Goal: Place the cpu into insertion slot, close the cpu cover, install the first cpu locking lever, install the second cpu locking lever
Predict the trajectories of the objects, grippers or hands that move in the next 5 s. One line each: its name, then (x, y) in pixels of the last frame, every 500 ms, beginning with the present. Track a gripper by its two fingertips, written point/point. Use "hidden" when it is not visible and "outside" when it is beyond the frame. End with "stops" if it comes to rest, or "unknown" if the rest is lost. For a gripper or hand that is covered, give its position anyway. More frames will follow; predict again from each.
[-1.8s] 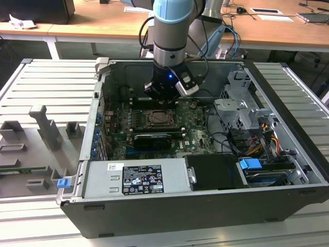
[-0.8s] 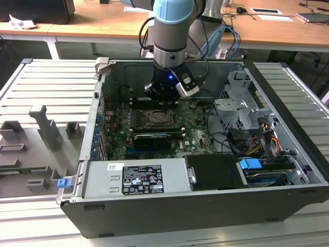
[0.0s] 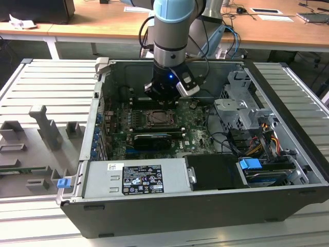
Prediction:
metal cpu locking lever: (167, 116) (167, 116) (167, 117) (167, 117) (167, 117) (166, 117) (166, 117) (159, 118) stops

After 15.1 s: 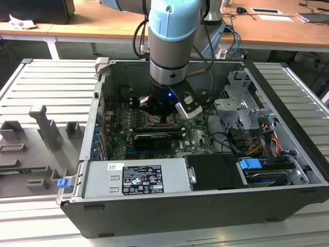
metal cpu locking lever: (158, 119) (158, 121) (157, 122) (157, 123) (157, 123) (157, 124) stops
gripper: (164, 122)/(163, 122) (158, 124)/(158, 124) (158, 125)/(158, 125) (158, 126)/(158, 126) (158, 126)/(157, 126) (158, 127)/(157, 127) (158, 127)/(157, 127) (156, 127)/(156, 127) (153, 127)/(153, 127) (150, 128)/(150, 128) (148, 129)/(148, 129)

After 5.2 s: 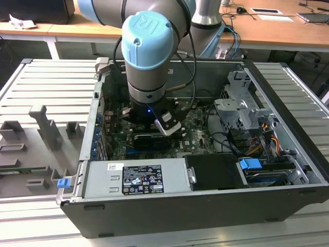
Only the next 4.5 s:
gripper: (148, 129)/(148, 129) (148, 129)/(147, 129) (147, 128)/(147, 128) (147, 128)/(147, 128) (146, 129)/(146, 129) (146, 128)/(146, 128) (146, 126)/(146, 126) (146, 125)/(146, 125) stops

